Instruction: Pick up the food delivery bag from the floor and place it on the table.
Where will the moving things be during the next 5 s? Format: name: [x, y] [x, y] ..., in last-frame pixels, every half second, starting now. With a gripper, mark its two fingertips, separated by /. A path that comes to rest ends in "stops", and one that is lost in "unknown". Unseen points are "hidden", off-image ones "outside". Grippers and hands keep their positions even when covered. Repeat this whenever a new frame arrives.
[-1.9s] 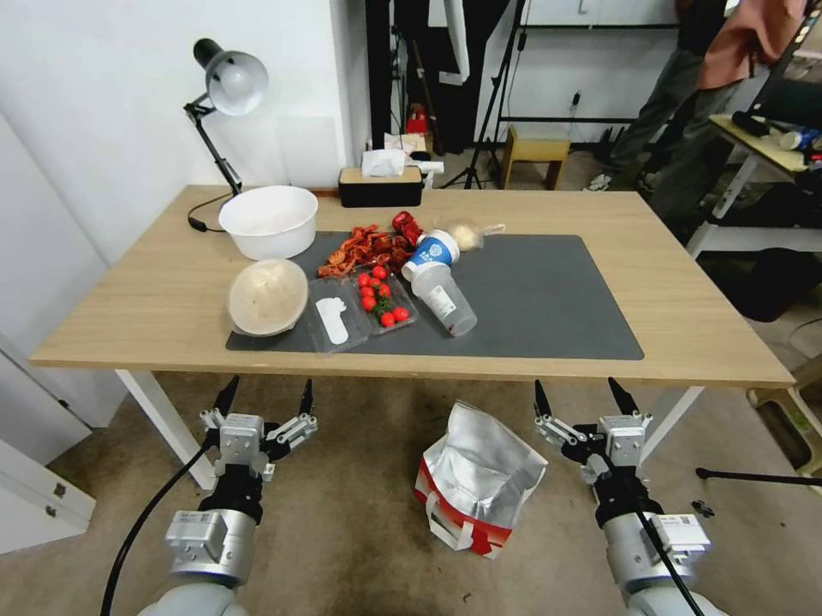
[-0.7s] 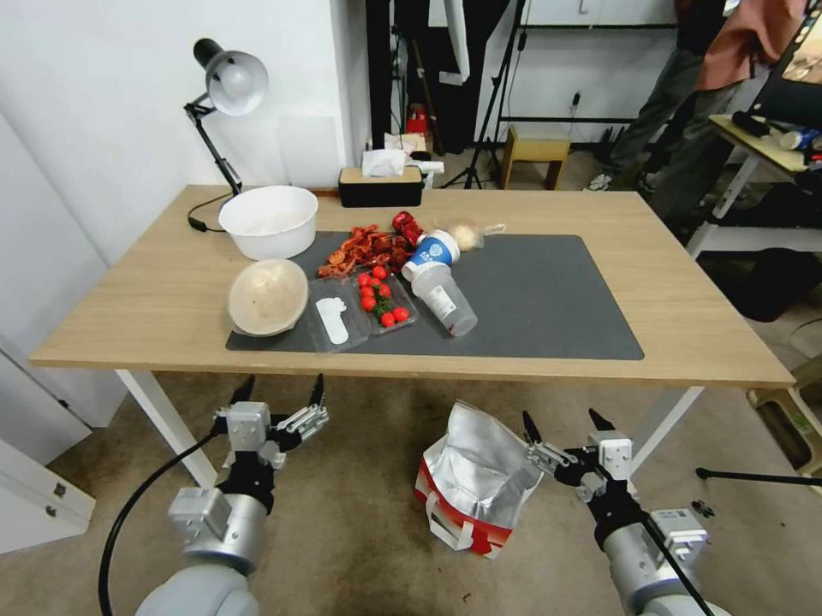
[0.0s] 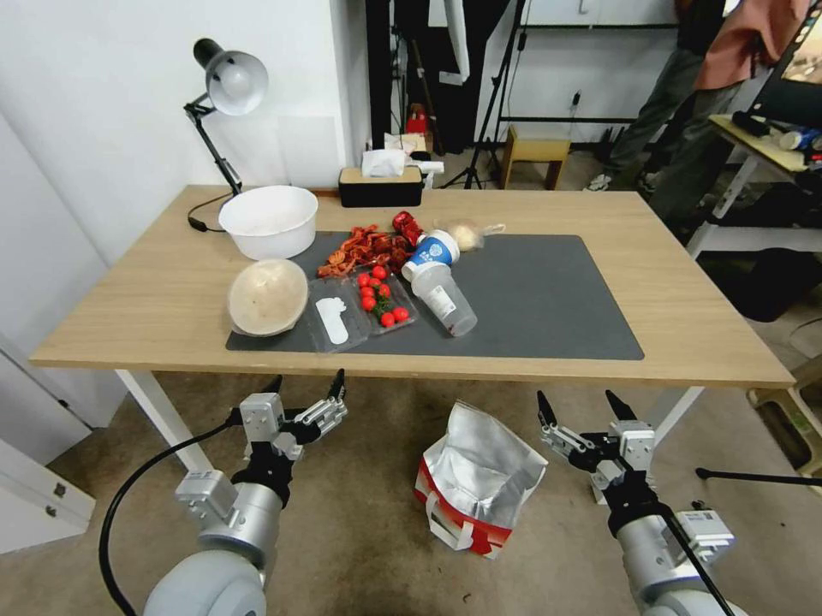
red and white insulated delivery bag: [479, 480] [479, 480] [480, 476] [482, 474] [483, 470] [484, 467] [485, 464] [486, 461] [487, 457] [489, 453] [491, 449]

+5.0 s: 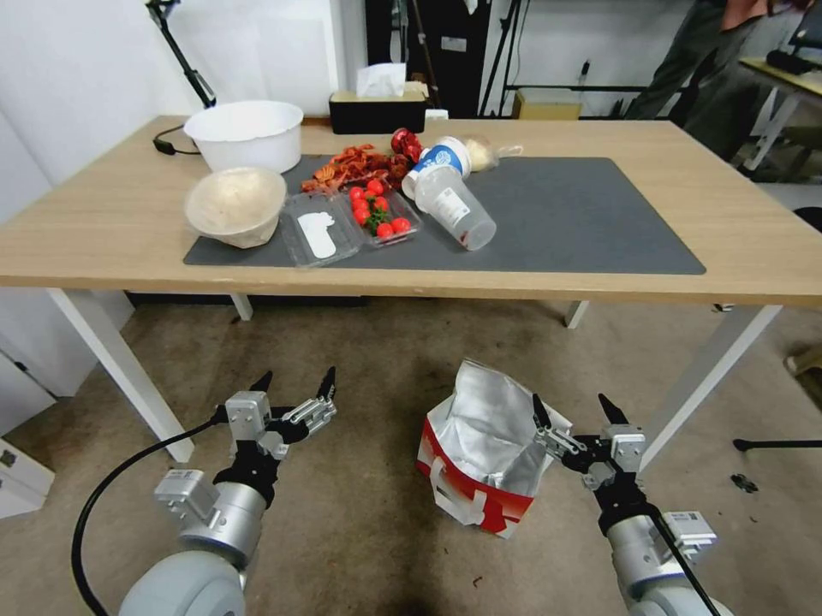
red and white insulated delivery bag: [491, 449] [492, 445] [493, 441] [495, 437] [497, 433] [499, 428] [500, 424] [502, 419] stops

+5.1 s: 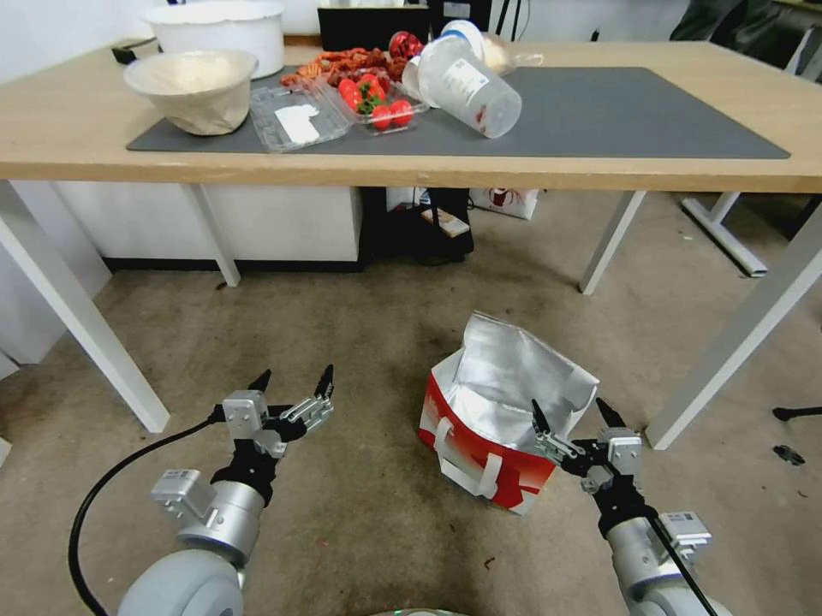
robot's left gripper: [273, 371]/[332, 366] [274, 373]/[333, 369] [273, 371]/[332, 367] [264, 375]/[323, 369] [256, 377]/[315, 370] [252, 377]/[310, 369] [246, 376]/[305, 368] [242, 375]/[302, 366] [236, 375]/[297, 365] stops
robot's right gripper: [597, 400]/[535, 402] [601, 384]/[538, 391] [582, 333]/[530, 357] [529, 311]/[490, 339] [526, 297]/[491, 325] [514, 305]/[486, 336] [514, 310]/[489, 342] [515, 315]/[492, 348] [509, 310]/[487, 341] [501, 307]/[481, 336] [493, 317]/[484, 332]

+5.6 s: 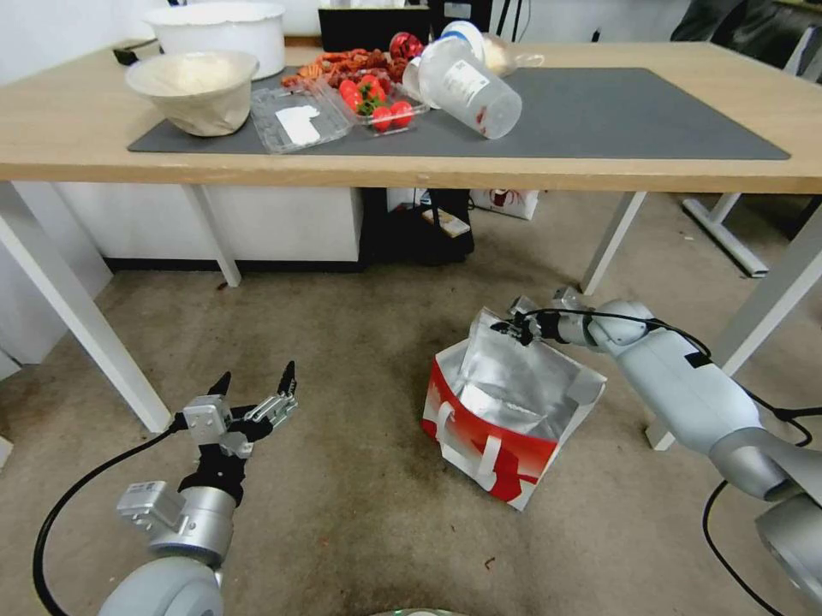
red and white insulated delivery bag: [509, 409] [517, 413] [526, 416] [543, 441] [543, 464] [530, 485] [528, 500] [522, 506] [516, 509] stops
robot's left gripper: [232, 373]/[293, 362] [227, 371]/[289, 360] [227, 367]/[290, 356] [231, 367]/[293, 356] [238, 366]/[301, 356] [231, 365]/[295, 354] [230, 365]/[294, 353] [227, 360]/[292, 353] stops
robot's right gripper: [493, 328]/[493, 328] [492, 328]/[492, 328] [505, 334]/[505, 334] [535, 350]/[535, 351] [533, 352]/[533, 352] [504, 369]/[504, 369] [501, 386]/[501, 386] [493, 396]/[493, 396] [490, 399]/[490, 399] stops

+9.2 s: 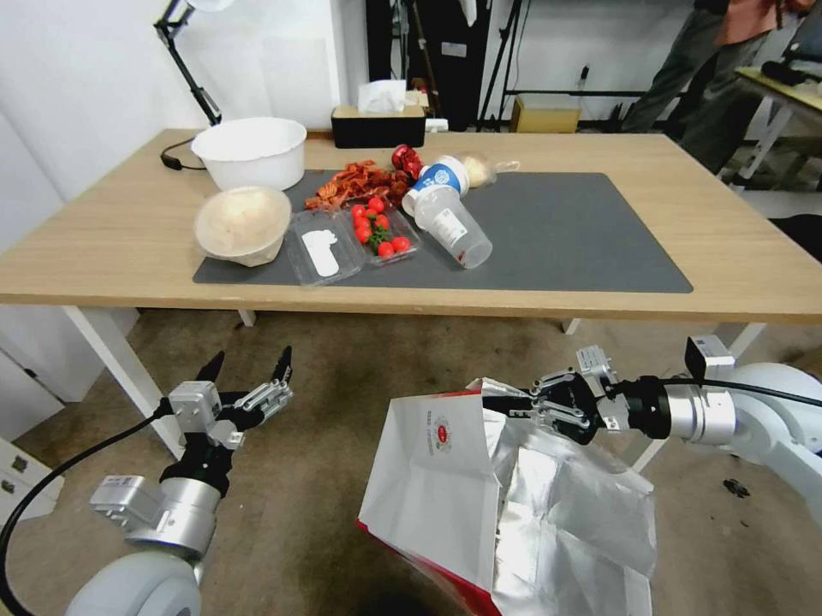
robot's right gripper: [485, 404]/[485, 405] [485, 403]/[485, 403] [485, 403]/[485, 403] [485, 403]/[485, 404] [484, 404]/[484, 405] [484, 403]/[484, 403] [484, 401]/[484, 401] [485, 403]/[485, 403] [485, 401]/[485, 402] [487, 401]/[487, 401] [506, 392]/[506, 392]

